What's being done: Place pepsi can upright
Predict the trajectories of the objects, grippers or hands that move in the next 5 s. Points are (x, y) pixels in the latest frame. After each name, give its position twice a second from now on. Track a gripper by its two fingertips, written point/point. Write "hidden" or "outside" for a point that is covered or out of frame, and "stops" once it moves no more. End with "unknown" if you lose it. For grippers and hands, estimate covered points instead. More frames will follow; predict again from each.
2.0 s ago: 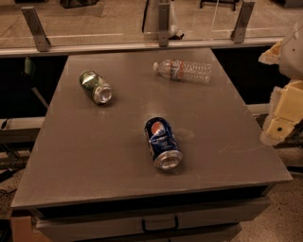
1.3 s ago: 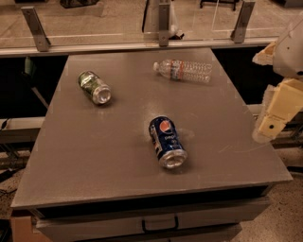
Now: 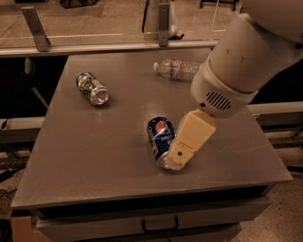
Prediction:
blue Pepsi can: (165, 143) (165, 143) (165, 143) (165, 143) (165, 143) (167, 143) (170, 142) (175, 143) (176, 143) (174, 139) (165, 114)
robot gripper with yellow fingers: (171, 165)/(197, 89) (148, 158)/(182, 87) (118, 149)/(167, 85) (121, 141)/(176, 90) (127, 135)/(186, 98) (132, 140)/(195, 116) (138, 145)/(197, 125) (144, 142)/(195, 126) (155, 138)/(190, 128) (153, 134)/(186, 123) (142, 103)/(168, 90)

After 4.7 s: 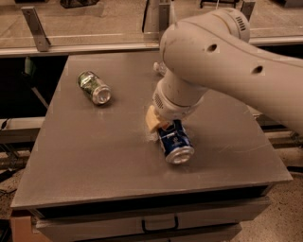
blue Pepsi can: (172, 136) (161, 103) (157, 87) (155, 79) (151, 63) (141, 48) (133, 51) (133, 60) (137, 76) (143, 90) (147, 95)
robot gripper with yellow fingers: (151, 130)/(182, 120) (137, 90)/(160, 76) (131, 71)/(151, 54) (127, 63)/(148, 44) (124, 42)/(145, 26) (112, 24)/(134, 9) (103, 27)/(125, 10) (106, 39)/(125, 21) (116, 63)/(129, 43) (124, 82)/(134, 61) (129, 89)/(138, 68)

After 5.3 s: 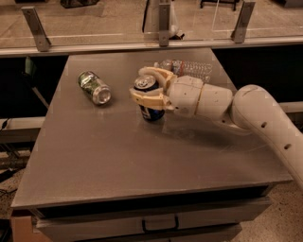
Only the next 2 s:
robot gripper with yellow fingers: (131, 92)/(140, 71) (128, 99)/(139, 75) (131, 115)/(153, 67) (149, 112)/(190, 52) (176, 102)/(228, 38)

